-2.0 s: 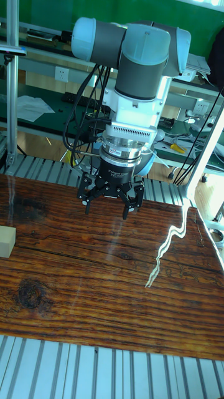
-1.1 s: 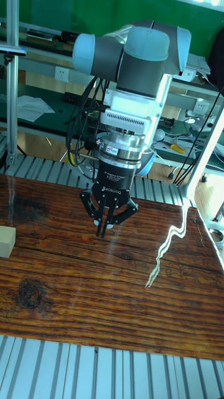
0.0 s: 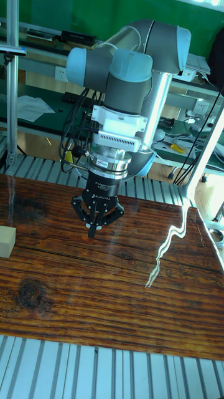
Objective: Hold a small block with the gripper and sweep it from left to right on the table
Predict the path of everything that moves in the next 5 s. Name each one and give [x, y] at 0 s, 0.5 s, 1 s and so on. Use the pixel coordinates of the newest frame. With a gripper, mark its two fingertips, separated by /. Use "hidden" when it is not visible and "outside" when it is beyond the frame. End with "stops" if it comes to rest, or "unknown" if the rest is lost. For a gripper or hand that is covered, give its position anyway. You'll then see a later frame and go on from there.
black two-finger gripper: [90, 237]/[92, 238] [90, 234]/[93, 235] [90, 231]/[93, 232] [89, 230]/[92, 231] [90, 230]/[93, 231] [97, 234]/[100, 235] [92, 235]/[95, 235] [78, 235]/[81, 235] [34, 234]/[36, 235] [22, 232]/[25, 233] [14, 230]/[17, 231]

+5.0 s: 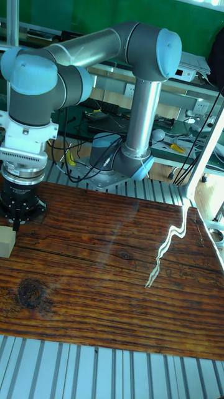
black two-finger gripper: [14, 230]/[17, 231] [9, 231]/[12, 232] [4, 231]/[7, 231] [2, 229]/[13, 231] [0, 228]/[20, 232] [0, 235]/[17, 239] [0, 238]/[16, 242] [0, 238]/[16, 242] [0, 239]/[16, 243] [0, 241]/[13, 244] [0, 240]/[13, 243]

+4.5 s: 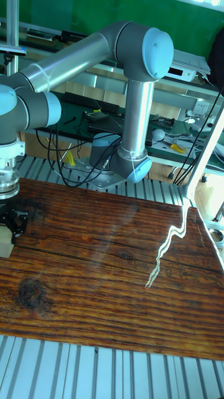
small beige block: [1, 241] [2, 241] [2, 240] [2, 240] [2, 240] [2, 240] [2, 241] [2, 241] [3, 241] [5, 241] [8, 242]
black two-finger gripper: [0, 241]/[13, 244] [0, 240]/[13, 243] [0, 240]/[13, 243] [0, 240]/[13, 243] [0, 240]/[13, 243] [0, 240]/[13, 243] [0, 241]/[14, 244] [0, 241]/[14, 244] [0, 242]/[15, 245] [0, 242]/[17, 245] [0, 243]/[20, 246]

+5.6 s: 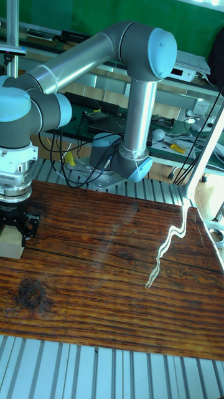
small beige block: [11, 242] [12, 243] [12, 244] [12, 244] [13, 244] [13, 244] [13, 244] [14, 244] stops
black two-finger gripper: [0, 243]/[23, 247] [0, 244]/[24, 247] [0, 245]/[24, 248] [0, 245]/[25, 248] [1, 245]/[25, 248] [1, 245]/[25, 249] [1, 246]/[26, 249] [1, 246]/[26, 249] stops

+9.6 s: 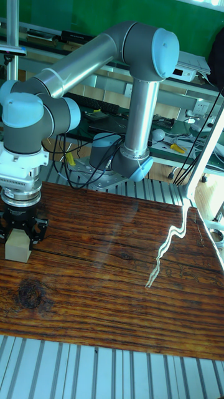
small beige block: [18, 245] [19, 246] [20, 246] [20, 246] [20, 246] [21, 246] [21, 246] [21, 246] [22, 246] [23, 247] [24, 247]
black two-finger gripper: [6, 247]/[30, 250] [7, 247]/[31, 251] [7, 247]/[32, 251] [8, 248]/[32, 251] [8, 248]/[33, 251] [8, 248]/[33, 251] [9, 248]/[33, 251] [9, 248]/[33, 251] [10, 248]/[34, 251] [11, 248]/[35, 251] [12, 248]/[36, 252]

